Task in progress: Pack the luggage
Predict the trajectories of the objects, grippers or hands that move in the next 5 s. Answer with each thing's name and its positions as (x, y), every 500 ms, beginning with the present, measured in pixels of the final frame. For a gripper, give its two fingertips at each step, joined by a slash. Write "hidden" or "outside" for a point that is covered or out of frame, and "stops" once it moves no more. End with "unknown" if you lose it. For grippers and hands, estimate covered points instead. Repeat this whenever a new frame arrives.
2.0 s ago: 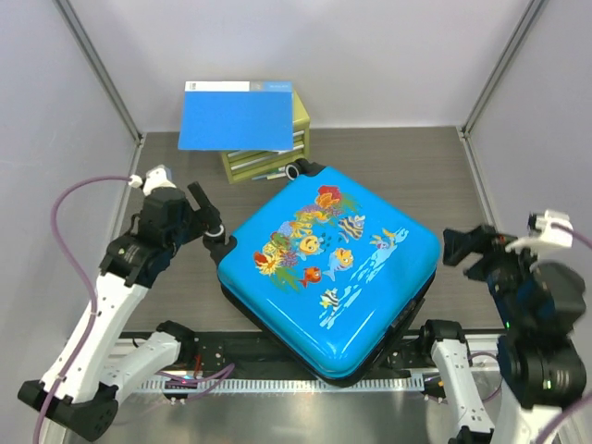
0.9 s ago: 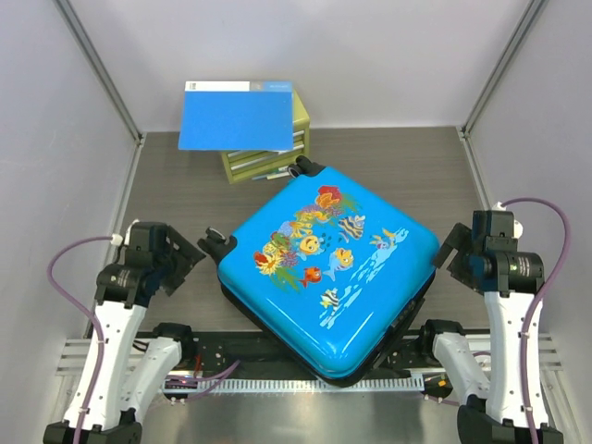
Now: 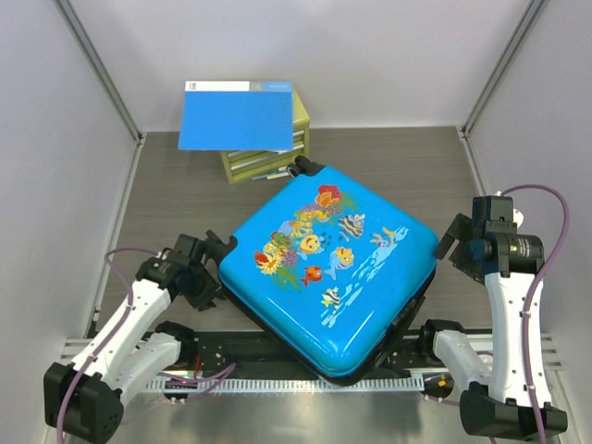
blue fish-print suitcase: (327, 272) (337, 254) (350, 231) (354, 223) (358, 218) stops
robot's left gripper: (216, 304)/(223, 298) (225, 296)/(236, 284) (239, 253)/(249, 241) (247, 210)/(258, 196) (238, 201)/(255, 182) (236, 188)/(256, 171) (241, 168)/(259, 152) (259, 172)/(275, 155) (262, 171)/(278, 154) (268, 169)/(280, 155) (267, 169)/(279, 155)
robot's right gripper: (440, 257)/(474, 277) (434, 257)/(467, 276) (426, 259)/(456, 277) (427, 250)/(457, 268) (459, 190)/(492, 212) (461, 196)/(482, 223) (478, 203)/(490, 234) (468, 222)/(479, 251) (460, 234)/(468, 261) (455, 236)/(464, 262) (458, 228)/(468, 256)

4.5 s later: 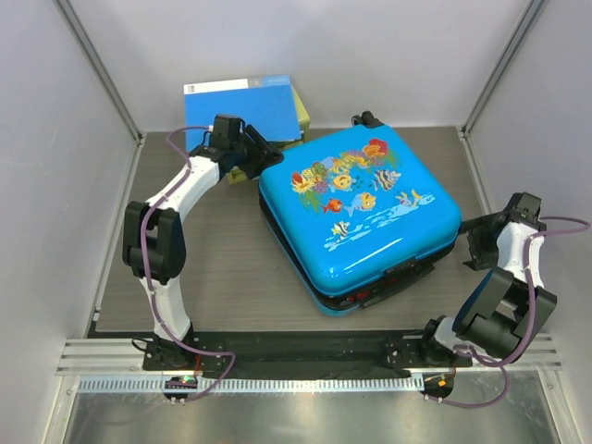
blue fish-print suitcase: (358, 217) (358, 217) (357, 217) (356, 217) (355, 216) (354, 216) (353, 216) (346, 214) (338, 210) (333, 208) (331, 208)
robot's left gripper: (269, 169)/(280, 155) (267, 169)/(279, 155) (263, 168)/(276, 153) (262, 167)/(273, 151) (262, 163)/(271, 143) (264, 156)/(272, 136) (263, 160)/(269, 139) (258, 158)/(262, 137) (251, 156)/(253, 134) (247, 148)/(248, 126) (243, 153)/(246, 131)
robot's right gripper: (455, 236)/(464, 262) (457, 230)/(467, 258) (460, 220)/(471, 249) (455, 232)/(465, 260) (455, 235)/(461, 251) (454, 238)/(455, 242) (451, 239)/(451, 239) (444, 245)/(444, 245) (440, 253)/(440, 253) (440, 227)/(451, 245) (427, 210)/(436, 232)

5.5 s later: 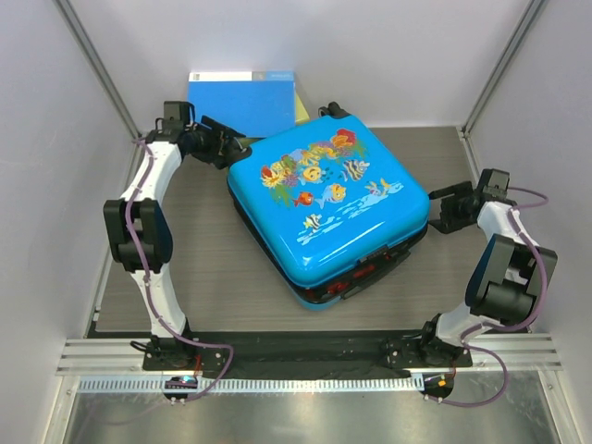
blue fish-print suitcase: (328, 209) (328, 209) (326, 210) (324, 214) (322, 216) (324, 224) (322, 226) stops
robot's left gripper: (237, 158)/(243, 136) (235, 155)/(242, 134) (234, 154)/(241, 133) (231, 156)/(238, 134) (226, 164)/(235, 143) (229, 173)/(237, 153) (229, 172)/(236, 152) (226, 172)/(233, 151) stops
robot's right gripper: (423, 199)/(428, 221) (412, 197)/(418, 218) (418, 214)/(418, 215) (423, 222)/(424, 224) (433, 223)/(433, 224) (434, 237)/(435, 237) (429, 252)/(430, 253) (420, 257)/(421, 258) stops

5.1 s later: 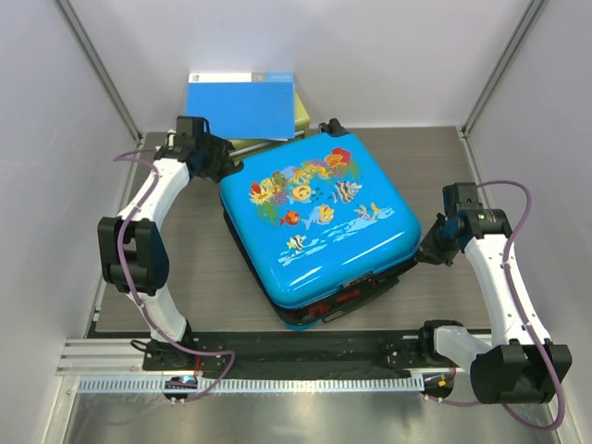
blue fish-print suitcase: (320, 228) (316, 224) (312, 222) (309, 221) (305, 220) stops
robot's left gripper: (223, 170)/(230, 149) (219, 165)/(227, 144) (217, 164)/(225, 143) (216, 163)/(224, 143) (212, 161)/(220, 140) (208, 159)/(216, 138) (209, 161)/(217, 140) (209, 158)/(216, 136) (206, 154)/(213, 131) (203, 161)/(209, 138) (204, 164)/(207, 141)
robot's right gripper: (419, 260)/(420, 260) (405, 257)/(424, 265) (405, 253)/(420, 258) (402, 252)/(406, 254) (397, 255)/(397, 255) (391, 260)/(391, 260) (390, 253)/(403, 259) (394, 249)/(409, 254) (395, 253)/(409, 258) (395, 253)/(410, 257) (391, 259)/(405, 263)

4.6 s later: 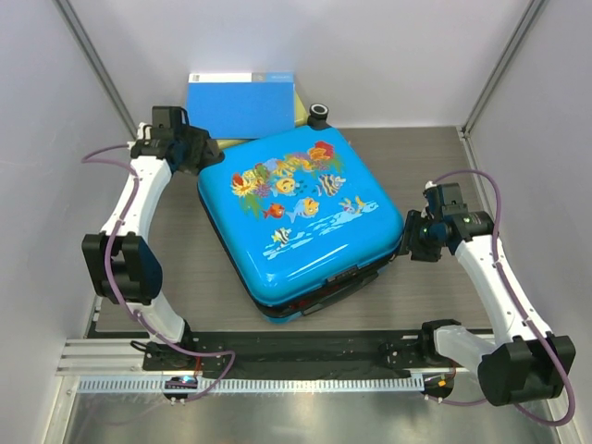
robot's left gripper: (203, 162)/(208, 138) (205, 164)/(207, 140) (204, 154)/(204, 144) (206, 142)/(206, 141) (202, 149)/(204, 133) (205, 157)/(210, 136) (209, 152)/(217, 132) (204, 157)/(215, 138) (206, 167)/(215, 154) (210, 152)/(210, 152) (224, 152)/(224, 152)
robot's right gripper: (395, 253)/(410, 257) (387, 261)/(401, 265) (385, 259)/(397, 263) (386, 257)/(400, 261) (391, 254)/(407, 259) (388, 255)/(398, 257) stops

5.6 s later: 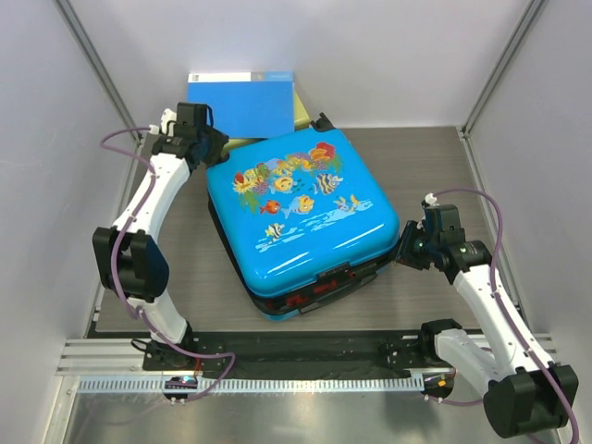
robot's left gripper: (219, 153)/(225, 141) (216, 154)/(224, 141) (191, 168)/(203, 151) (192, 172)/(205, 156) (193, 172)/(205, 156) (200, 162)/(211, 145) (209, 169)/(220, 152) (211, 164)/(219, 153) (213, 164)/(220, 152) (209, 156)/(213, 143) (210, 132)/(210, 132)

